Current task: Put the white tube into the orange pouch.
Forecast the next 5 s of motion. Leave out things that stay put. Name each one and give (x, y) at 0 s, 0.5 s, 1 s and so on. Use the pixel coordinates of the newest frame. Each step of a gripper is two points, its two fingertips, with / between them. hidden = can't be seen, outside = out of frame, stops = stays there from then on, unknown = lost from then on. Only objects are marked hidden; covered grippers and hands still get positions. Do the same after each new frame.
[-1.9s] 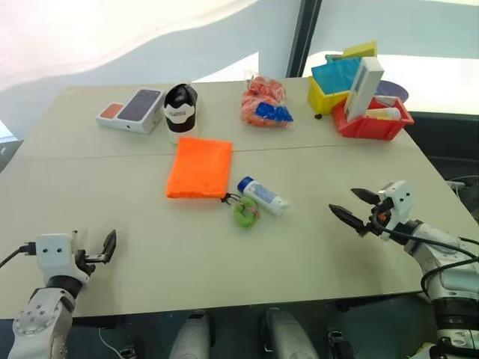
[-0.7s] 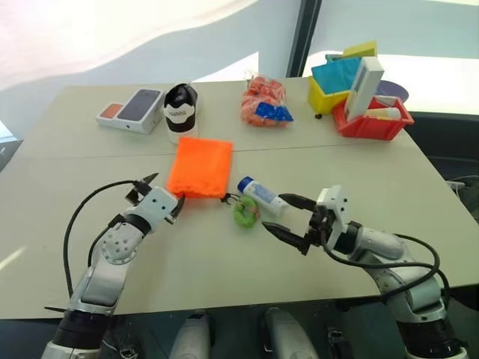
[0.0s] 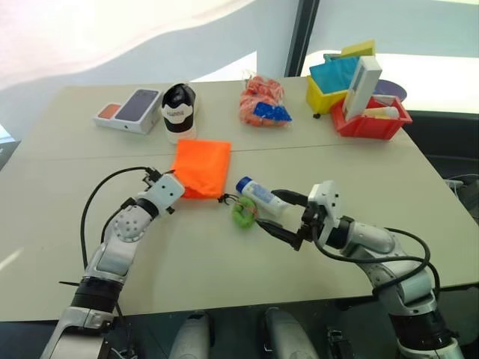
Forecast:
orange drawstring pouch: (200, 169) (200, 167) (198, 174) (198, 177) (198, 177) (197, 175) (196, 177) (195, 180) (195, 188) (189, 195) (188, 195)
white tube with blue cap: (261, 195) (260, 195) (263, 193) (254, 200) (230, 218) (222, 205) (213, 195) (205, 187) (203, 190) (197, 202) (195, 206)
green fuzzy ring: (244, 212) (244, 212) (244, 212) (244, 212) (244, 212) (244, 212) hidden (242, 212) hidden hidden (225, 196)
left gripper: (174, 170)/(183, 190) (187, 174)/(185, 182) (185, 188)/(186, 191) (185, 192)/(187, 194) (188, 192)/(190, 193) (190, 191)/(192, 193) (202, 192)/(203, 194) (208, 201)/(210, 203) (214, 209)/(215, 211) (192, 201)/(194, 204) (183, 200)/(185, 202)
right gripper: (255, 220)/(271, 191) (263, 212)/(284, 191) (263, 205)/(278, 192) (256, 210)/(268, 199) (236, 231)/(246, 215) (226, 216)/(237, 203) (215, 204)/(225, 191) (211, 198)/(218, 187) (214, 198)/(219, 187) (194, 217)/(210, 191) (204, 212)/(215, 192)

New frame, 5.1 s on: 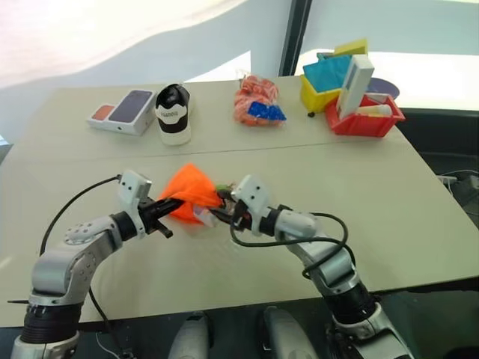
orange drawstring pouch: (189, 195) (187, 195) (183, 196) (178, 200) (179, 204) (182, 203) (185, 200) stops
green fuzzy ring: (225, 196) (225, 196) (231, 197) (222, 199) (226, 203) (237, 193) (254, 178) (253, 181) (252, 184) (253, 189) (258, 203)
left gripper: (183, 200)/(184, 202) (184, 200)/(186, 203) (187, 202)/(189, 204) (156, 216)/(157, 218) (157, 213)/(166, 221) (157, 194)/(176, 212) (197, 184)/(212, 208) (209, 182)/(221, 208) (221, 181)/(230, 208) (221, 182)/(232, 209) (225, 182)/(236, 207)
right gripper: (208, 209)/(217, 192) (206, 220)/(209, 215) (192, 207)/(195, 203) (228, 216)/(241, 191) (220, 216)/(229, 193) (240, 198)/(243, 194) (257, 184)/(260, 179) (254, 187)/(257, 183) (251, 189)/(254, 187) (251, 194)/(254, 191) (257, 206)/(259, 204)

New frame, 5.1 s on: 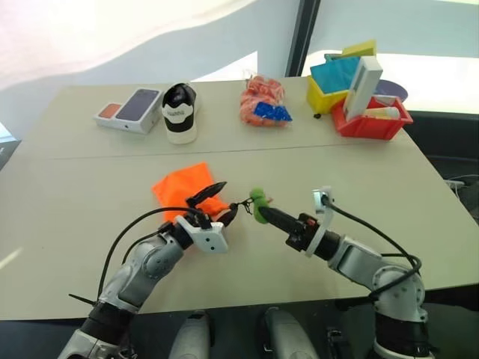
green fuzzy ring: (260, 206) (260, 211) (264, 224) (261, 234) (259, 236) (267, 229) (277, 219) (270, 222) (261, 224) (262, 215) (265, 211)
left gripper: (227, 182)/(237, 207) (226, 188)/(238, 214) (206, 207)/(223, 232) (191, 210)/(207, 231) (186, 198)/(202, 218) (186, 188)/(202, 207) (204, 186)/(214, 207) (232, 199)/(231, 222) (244, 209)/(235, 234) stops
right gripper: (258, 209)/(260, 207) (259, 214)/(261, 212) (266, 230)/(268, 225) (266, 236)/(270, 224) (259, 232)/(265, 216) (262, 228)/(266, 216) (272, 216)/(276, 208) (265, 218)/(270, 210) (256, 220)/(261, 211) (258, 212)/(262, 203) (261, 207)/(264, 199)

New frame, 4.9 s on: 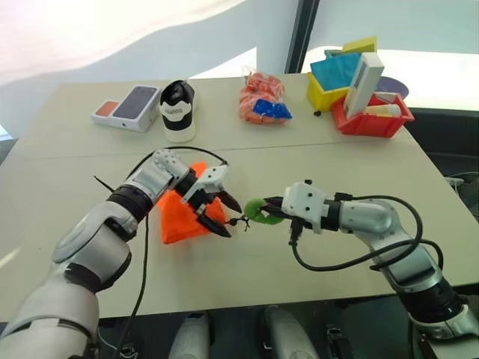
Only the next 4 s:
green fuzzy ring: (264, 212) (269, 209) (276, 212) (273, 215) (270, 215) (268, 217) (267, 216) (278, 204) (278, 204)
left gripper: (242, 212)/(231, 236) (249, 201)/(242, 233) (239, 185)/(240, 216) (233, 196)/(236, 225) (242, 200)/(238, 225) (245, 212)/(239, 235) (239, 218)/(237, 225) (220, 220)/(216, 233) (211, 215)/(204, 237)
right gripper: (260, 208)/(263, 200) (264, 206)/(269, 198) (271, 208)/(276, 200) (268, 211)/(273, 203) (265, 212)/(270, 205) (263, 213)/(268, 206) (261, 212)/(267, 205) (274, 201)/(281, 193) (273, 202)/(283, 187)

